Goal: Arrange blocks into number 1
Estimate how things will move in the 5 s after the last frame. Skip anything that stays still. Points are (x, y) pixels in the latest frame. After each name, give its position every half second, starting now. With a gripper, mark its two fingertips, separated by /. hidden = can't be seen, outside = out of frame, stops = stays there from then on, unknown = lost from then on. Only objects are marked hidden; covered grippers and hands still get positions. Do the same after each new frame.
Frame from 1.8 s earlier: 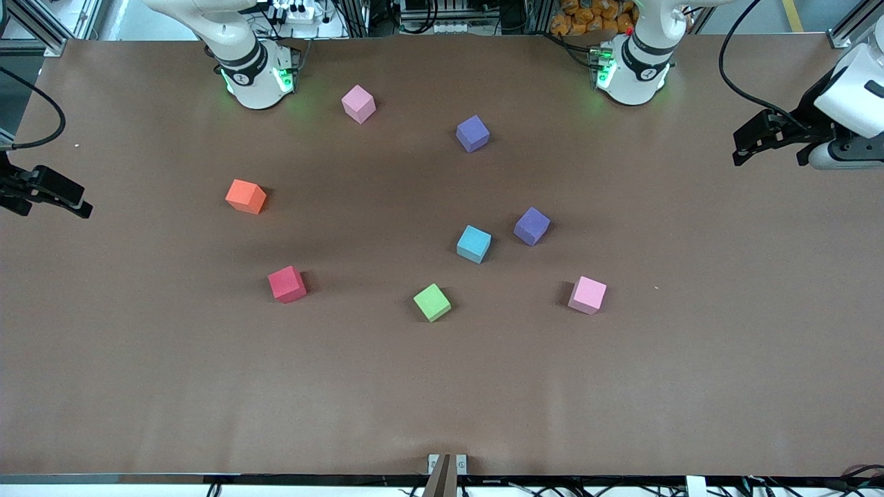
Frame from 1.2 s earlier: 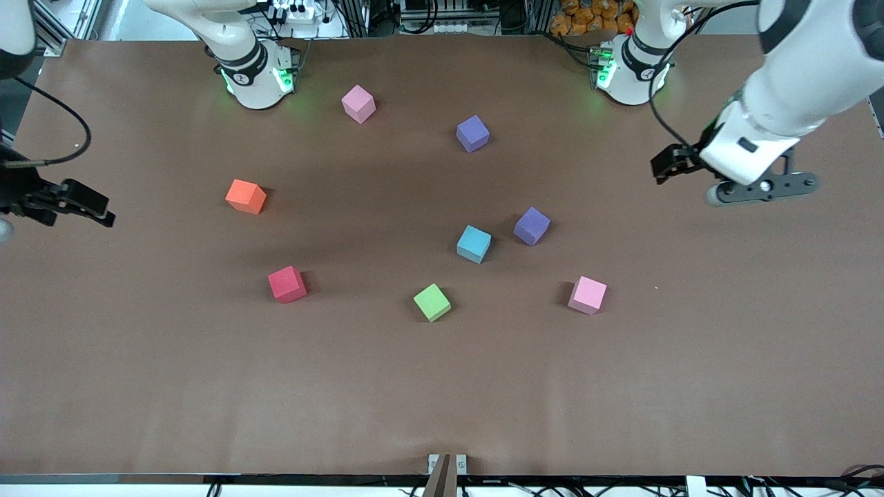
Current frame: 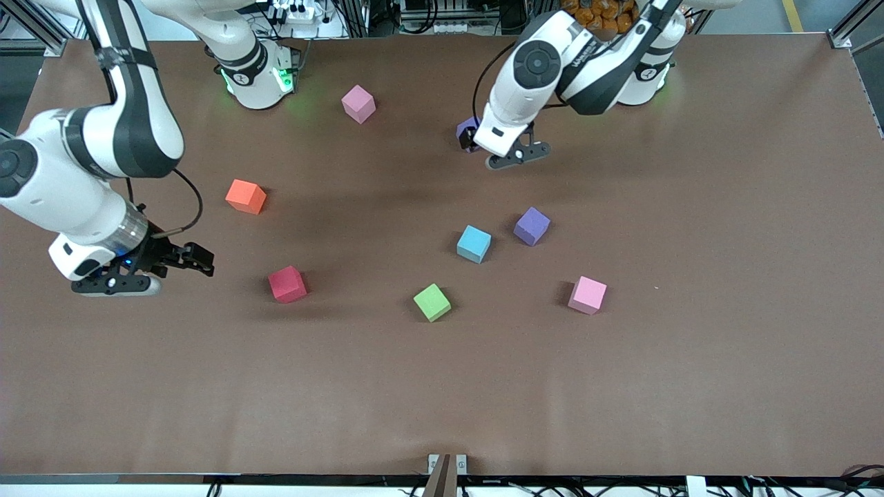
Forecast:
red block: (286, 284) (286, 284) (286, 284) (287, 284) (287, 284) (283, 286) (282, 287) (267, 291) (252, 294) (244, 297) (241, 298)
robot's left gripper: (472, 150)/(509, 140) (463, 139)/(497, 129) (459, 135)/(492, 124) (456, 135)/(489, 124) (453, 134)/(485, 123) (453, 137)/(485, 127) (454, 139)/(484, 127) (457, 140)/(487, 128) (458, 138)/(477, 132) (455, 140)/(475, 135) (448, 128)/(468, 124)
robot's right gripper: (166, 273)/(209, 272) (226, 291)/(266, 286) (260, 293)/(297, 285) (263, 295)/(300, 285) (263, 295)/(299, 285) (261, 293)/(294, 285) (270, 291)/(293, 287) (253, 294)/(277, 291) (241, 296)/(265, 294) (228, 298)/(252, 298) (228, 298)/(252, 300)

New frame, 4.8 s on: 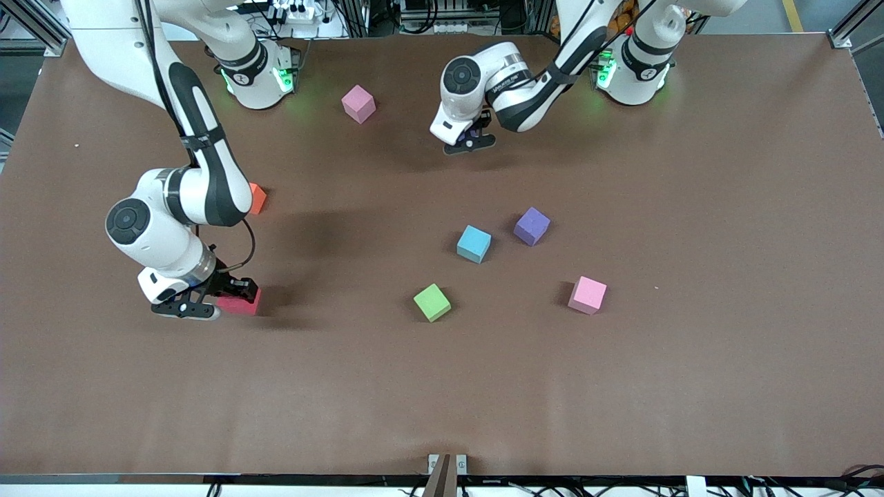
purple block: (468, 133) (457, 115) (455, 119) (457, 126) (453, 126) (450, 127) (450, 127) (450, 127) (450, 127) hidden hidden
red block: (240, 298) (243, 297) (239, 299) (244, 297) (251, 294) (272, 285) (360, 241) (430, 187) (445, 168) (456, 149) (454, 150)
robot's left gripper: (452, 134)/(471, 130) (441, 112)/(461, 109) (442, 114)/(462, 112) (442, 124)/(461, 121) (434, 124)/(462, 120) (434, 140)/(468, 131) (500, 190)/(534, 172) (578, 227)/(611, 206) (551, 216)/(580, 194) (528, 222)/(556, 201) (521, 226)/(548, 206)
robot's right gripper: (227, 298)/(251, 300) (231, 296)/(254, 301) (228, 296)/(250, 301) (231, 295)/(254, 301) (232, 293)/(254, 300) (253, 286)/(275, 293) (344, 239)/(367, 243) (418, 186)/(442, 186) (437, 166)/(458, 165) (445, 149)/(467, 148) (443, 150)/(464, 150)

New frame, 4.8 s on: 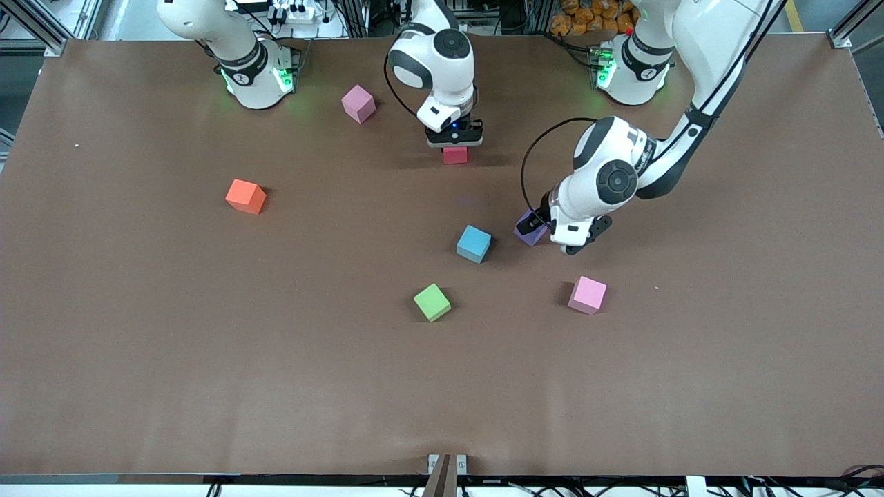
purple block: (532, 225) (532, 226) (532, 226) (532, 226) (523, 220) (491, 188) (479, 176) (468, 180) (462, 176) stops
robot's left gripper: (523, 227)/(549, 206) (519, 229)/(545, 208) (521, 233)/(547, 211) (522, 235)/(547, 213) (518, 230)/(535, 217) (477, 182)/(498, 176) (465, 171)/(484, 167) (453, 182)/(473, 180) (445, 173)/(464, 172) (444, 169)/(463, 169) (434, 169)/(466, 167)
robot's right gripper: (444, 149)/(465, 148) (436, 151)/(468, 150) (402, 162)/(438, 166) (341, 209)/(375, 221) (329, 252)/(362, 266) (318, 281)/(349, 295) (308, 286)/(340, 299) (318, 288)/(352, 299) stops

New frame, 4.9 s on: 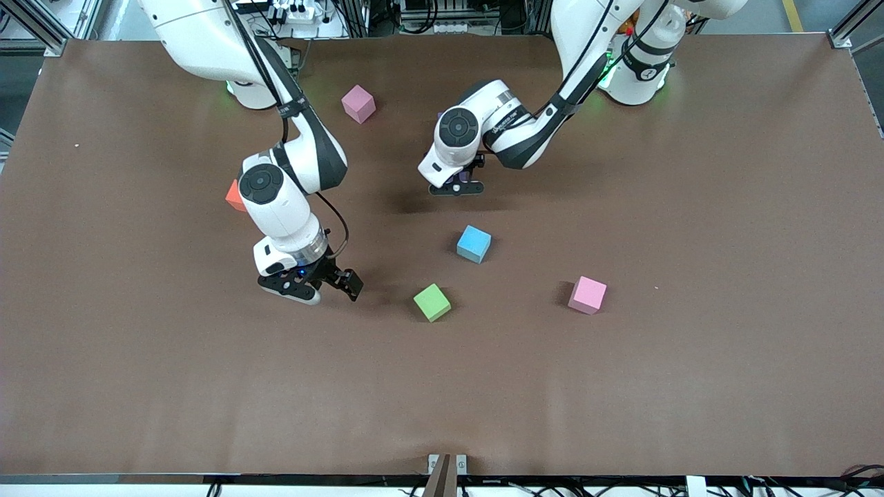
light blue block: (474, 244) (474, 244) (474, 244) (474, 244) (474, 244) (474, 244) (475, 238) (459, 220) (449, 210) hidden hidden
robot's left gripper: (437, 168)/(467, 166) (441, 191)/(477, 184) (470, 233)/(499, 212) (476, 260)/(500, 233) (476, 261)/(496, 233) (470, 256)/(489, 227) (466, 249)/(484, 224) (448, 229)/(462, 213) (442, 208)/(459, 196) (446, 203)/(467, 197) (443, 200)/(464, 196)
robot's right gripper: (320, 288)/(354, 298) (337, 282)/(369, 293) (388, 250)/(420, 262) (396, 245)/(427, 258) (363, 268)/(395, 281) (382, 290)/(415, 301) (392, 296)/(430, 295) (396, 295)/(433, 290) (390, 300)/(426, 299) (394, 298)/(429, 298) (404, 300)/(441, 294)

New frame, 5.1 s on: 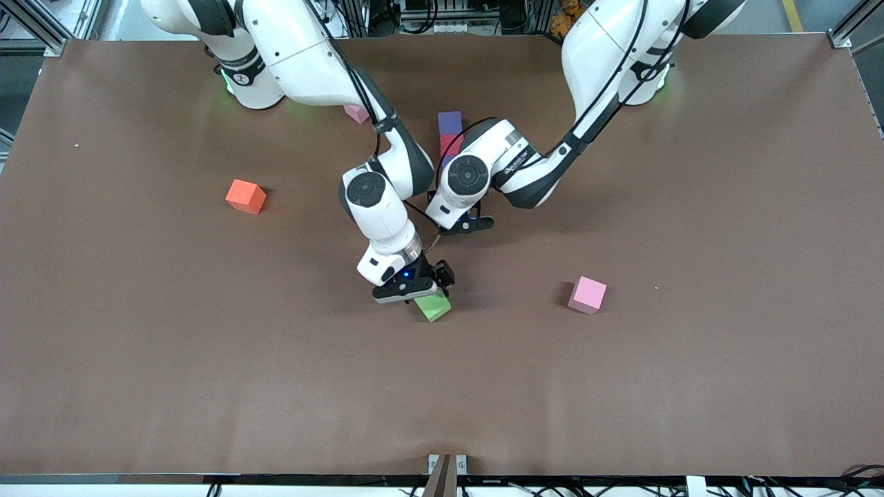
green block: (432, 302) (431, 303) (417, 310) (405, 317) (394, 320) (389, 299) (425, 254) (429, 225) (437, 216) (450, 211) (456, 210)
robot's left gripper: (444, 200)/(464, 196) (441, 195)/(461, 192) (443, 192)/(463, 190) (442, 190)/(462, 188) (434, 191)/(467, 188) (455, 212)/(492, 205) (558, 249)/(596, 229) (638, 256)/(678, 237) (683, 222)/(731, 206) (733, 180)/(788, 168) (766, 166)/(824, 155)
robot's right gripper: (409, 301)/(446, 294) (410, 304)/(446, 293) (402, 313)/(432, 303) (391, 322)/(414, 318) (386, 324)/(408, 321) (372, 302)/(393, 300) (413, 254)/(434, 253) (422, 224)/(443, 222) (423, 218)/(444, 218) (441, 210)/(463, 210) (444, 208)/(467, 207)

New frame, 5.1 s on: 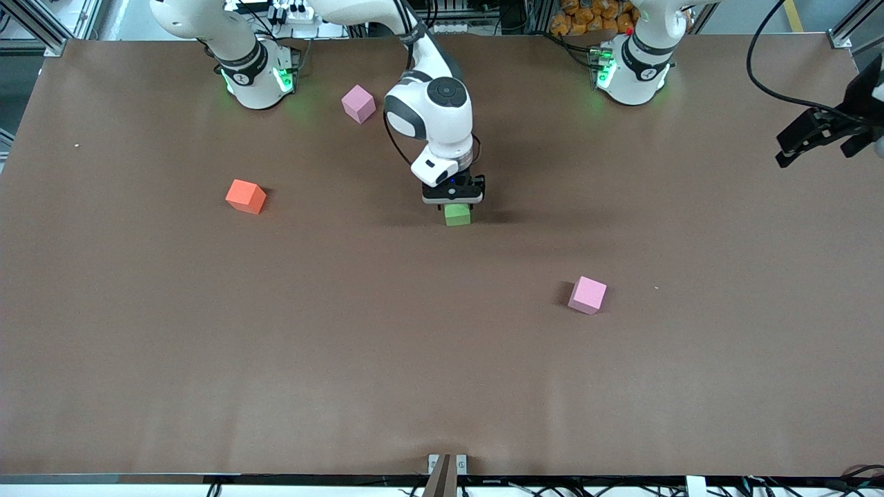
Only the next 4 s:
robot's left gripper: (781, 164)/(840, 153) (786, 162)/(846, 151) (762, 164)/(820, 156) (723, 171)/(781, 168) (708, 182)/(766, 181) (709, 184)/(767, 183) (714, 184)/(771, 183) stops
robot's right gripper: (441, 207)/(470, 207) (428, 215)/(464, 216) (325, 253)/(363, 263) (161, 225)/(210, 233) (49, 204)/(106, 212) (19, 194)/(79, 202) (7, 196)/(68, 205) stops

